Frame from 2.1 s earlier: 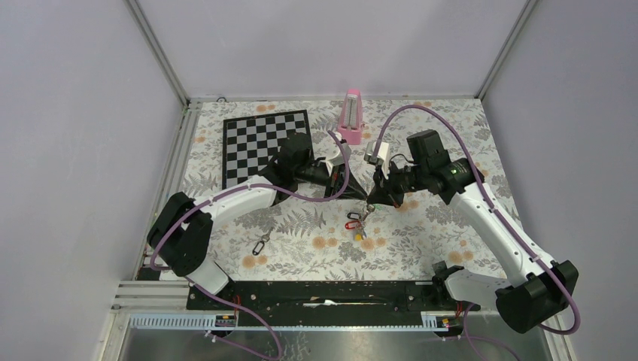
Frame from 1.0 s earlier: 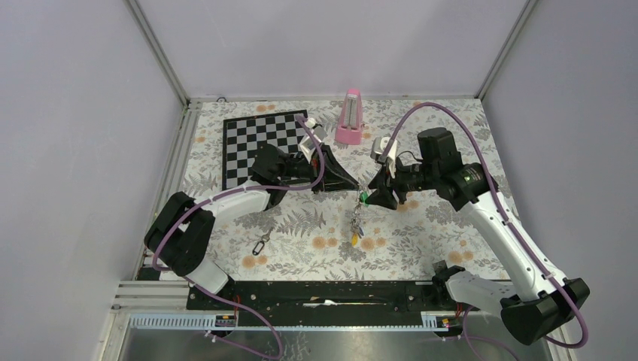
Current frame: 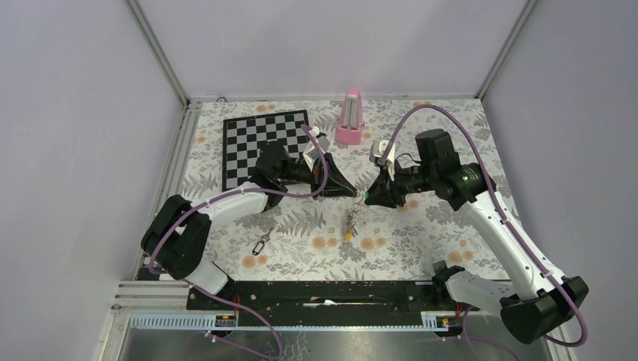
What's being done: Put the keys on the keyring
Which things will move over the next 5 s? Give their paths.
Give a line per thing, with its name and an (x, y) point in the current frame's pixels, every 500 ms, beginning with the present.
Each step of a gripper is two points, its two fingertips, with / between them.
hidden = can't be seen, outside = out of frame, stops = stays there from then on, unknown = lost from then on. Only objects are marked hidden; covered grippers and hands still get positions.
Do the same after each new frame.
robot's right gripper: (365, 201)/(366, 195) (365, 199)/(366, 194) (363, 199)/(364, 195) (360, 197)/(361, 193) (358, 196)/(360, 191) (357, 194)/(358, 190) (358, 192)/(361, 182) (360, 207)/(362, 193) stops

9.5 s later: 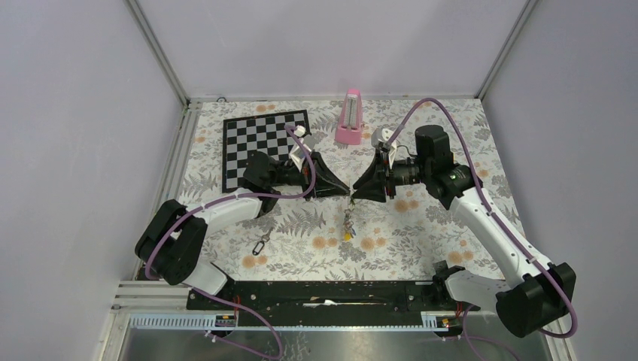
robot's left gripper: (350, 191)/(350, 191) (350, 189)/(350, 189) (355, 174)/(354, 184) (358, 179)/(356, 191) (359, 187)/(358, 190) (358, 188)/(358, 188) (354, 188)/(354, 188) (354, 188)/(354, 188) (354, 188)/(354, 188) (360, 176)/(358, 186) (361, 188)/(360, 192)

